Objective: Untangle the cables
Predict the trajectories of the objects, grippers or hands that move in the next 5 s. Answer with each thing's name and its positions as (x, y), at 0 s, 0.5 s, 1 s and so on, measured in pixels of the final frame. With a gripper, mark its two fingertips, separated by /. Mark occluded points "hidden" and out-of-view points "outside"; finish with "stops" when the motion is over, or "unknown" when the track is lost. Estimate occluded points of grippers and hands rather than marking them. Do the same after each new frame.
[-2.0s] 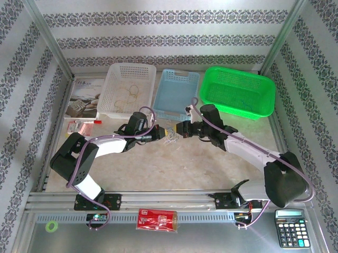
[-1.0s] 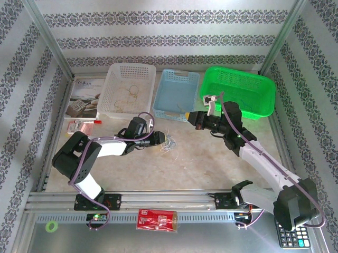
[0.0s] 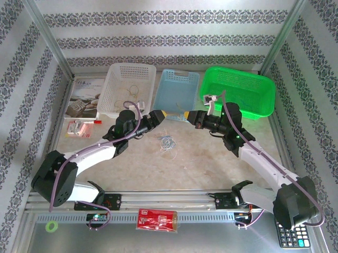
yellow cable: (176, 120) (175, 120) (175, 120) (174, 108) (162, 93) (145, 85) (138, 91) (135, 95) stops
robot's left gripper: (159, 119)/(166, 114) (162, 115)/(166, 110) (167, 112)/(167, 112) (169, 89)/(169, 88) (160, 71)/(160, 71) (134, 57)/(134, 57) (128, 69)/(128, 69) (119, 72)/(135, 68) (121, 88)/(136, 83) (134, 115)/(148, 113) (139, 125)/(153, 122)
robot's right gripper: (184, 114)/(184, 114) (181, 115)/(181, 115) (181, 116)/(181, 116) (177, 128)/(178, 128) (174, 133)/(176, 133) (175, 131)/(180, 132) (188, 128)/(194, 129) (193, 125)/(200, 126) (196, 108)/(204, 108) (181, 140)/(189, 140) (170, 154)/(178, 154)

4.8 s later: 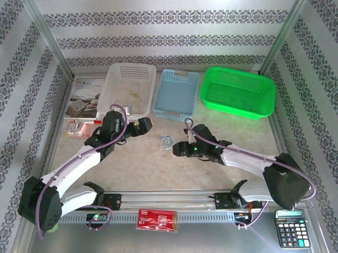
white cable: (168, 147) (169, 146) (170, 139) (172, 135) (174, 134) (175, 131) (177, 125) (178, 119) (180, 120) (182, 121) (179, 126)
white cable: (167, 141) (167, 141) (169, 139) (172, 137) (174, 136) (175, 136) (174, 134) (173, 133) (177, 136) (182, 139) (181, 139)
white cable: (168, 143) (168, 143) (170, 139) (173, 137) (175, 136) (176, 135) (175, 134) (174, 132) (178, 136) (183, 139) (182, 139)
blue cable: (167, 142) (167, 142) (170, 139) (172, 137) (174, 135) (176, 134) (175, 133) (175, 132) (179, 136) (183, 139) (183, 139)
robot's left gripper: (137, 125)/(151, 122) (140, 125)/(154, 122) (146, 125)/(160, 123) (150, 123)/(162, 122) (157, 128)/(170, 132) (169, 133)/(180, 138) (175, 134)/(177, 135) (169, 144)/(171, 145) (165, 146)/(169, 148) (164, 136)/(172, 140) (170, 135)/(179, 139)
robot's right gripper: (174, 150)/(182, 150) (173, 153)/(173, 153) (172, 126)/(172, 125) (174, 126)/(174, 126) (174, 122)/(174, 122) (172, 123)/(172, 123) (171, 116)/(171, 116) (186, 96)/(186, 96) (187, 95)/(187, 95) (181, 103)/(181, 103) (175, 109)/(175, 109)

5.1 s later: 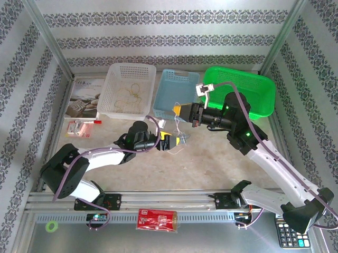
white cable: (177, 128) (174, 125) (177, 116) (184, 98) (188, 88) (192, 79) (195, 71) (192, 72) (182, 78) (178, 91) (173, 98)
white cable: (181, 139) (174, 139) hidden (172, 145) (173, 147) (174, 148) stops
white cable: (182, 139) hidden hidden (172, 147) (173, 149) (175, 150) stops
blue cable: (182, 138) hidden hidden (172, 148) (173, 150) (174, 151) stops
robot's left gripper: (172, 136)/(179, 140) (174, 136)/(182, 140) (176, 139)/(179, 140) (170, 149)/(173, 150) (169, 152)/(172, 152) (170, 144)/(175, 145) (167, 131)/(178, 135) (154, 124)/(168, 125) (137, 116)/(152, 115) (134, 105)/(148, 101) (136, 108)/(150, 103)
robot's right gripper: (174, 109)/(174, 109) (174, 108)/(174, 108) (180, 98)/(180, 98) (191, 74)/(191, 74) (202, 53)/(202, 53) (200, 40)/(200, 40) (204, 40)/(204, 40) (193, 44)/(193, 44) (182, 58)/(182, 58) (172, 78)/(175, 79) (201, 72)/(207, 77)

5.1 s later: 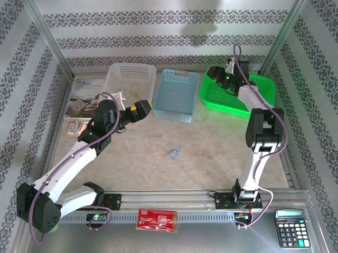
blue cable: (174, 152) (174, 152) (174, 152) (174, 152) (174, 152) (174, 152) (176, 154) (179, 155) stops
green plastic basket: (237, 93) (236, 95) (235, 105) (234, 110) stops
robot's left gripper: (136, 108)/(150, 104) (138, 110)/(151, 105) (138, 110)/(151, 105) (139, 109)/(152, 105) (139, 116)/(153, 112) (137, 131)/(151, 126) (139, 136)/(153, 131) (148, 141)/(163, 138) (156, 138)/(167, 138) (159, 141)/(166, 142) (163, 142)/(166, 142)
robot's right gripper: (207, 73)/(213, 78) (209, 95)/(215, 100) (209, 116)/(214, 122) (216, 94)/(223, 98) (187, 111)/(194, 113) (173, 143)/(184, 143) (178, 151)/(180, 151) (185, 153)/(185, 153) (187, 154)/(187, 154) stops

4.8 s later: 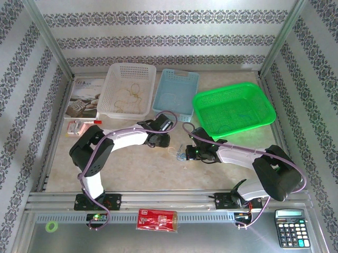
white cable: (175, 152) (175, 152) (173, 137) (174, 119) (176, 101) (177, 88) (179, 85) (181, 90) (178, 99) stops
robot's left gripper: (160, 142)/(166, 143) (164, 143)/(164, 143) (165, 125)/(166, 125) (168, 110)/(168, 110) (167, 93)/(167, 93) (167, 68)/(167, 68) (169, 67)/(169, 67) (174, 71)/(180, 70) (166, 72)/(182, 71) (152, 101)/(166, 100) (139, 124)/(153, 120)
robot's right gripper: (188, 154)/(188, 154) (188, 153)/(188, 153) (189, 152)/(189, 152) (188, 152)/(188, 152) (187, 153)/(189, 153) (186, 152)/(189, 152) (182, 145)/(189, 145) (188, 139)/(196, 140) (191, 139)/(198, 140) (185, 148)/(193, 148) (181, 158)/(185, 158)

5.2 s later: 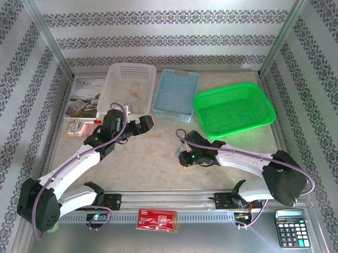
white cable: (182, 152) (181, 150) (180, 149) (180, 148) (179, 148) (179, 149) (178, 149) (178, 149) (178, 148) (177, 145) (176, 143)
blue cable: (181, 154) (180, 152) (180, 150) (180, 149) (179, 149) (178, 150) (178, 150) (178, 150) (178, 150) (177, 148) (176, 146)
robot's left gripper: (139, 125)/(153, 120) (139, 126)/(153, 121) (139, 127)/(152, 122) (138, 127)/(152, 122) (143, 131)/(157, 127) (147, 134)/(161, 131) (150, 136)/(164, 133) (150, 137)/(164, 134) (150, 137)/(165, 133) (151, 136)/(165, 132) (159, 135)/(169, 131)
robot's right gripper: (181, 161)/(184, 160) (180, 156)/(183, 155) (182, 156)/(182, 156) (181, 146)/(185, 145) (181, 148)/(185, 148) (179, 144)/(179, 144) (177, 142)/(182, 142) (176, 139)/(182, 140) (177, 137)/(181, 139) (177, 136)/(177, 136) (176, 134)/(176, 134)

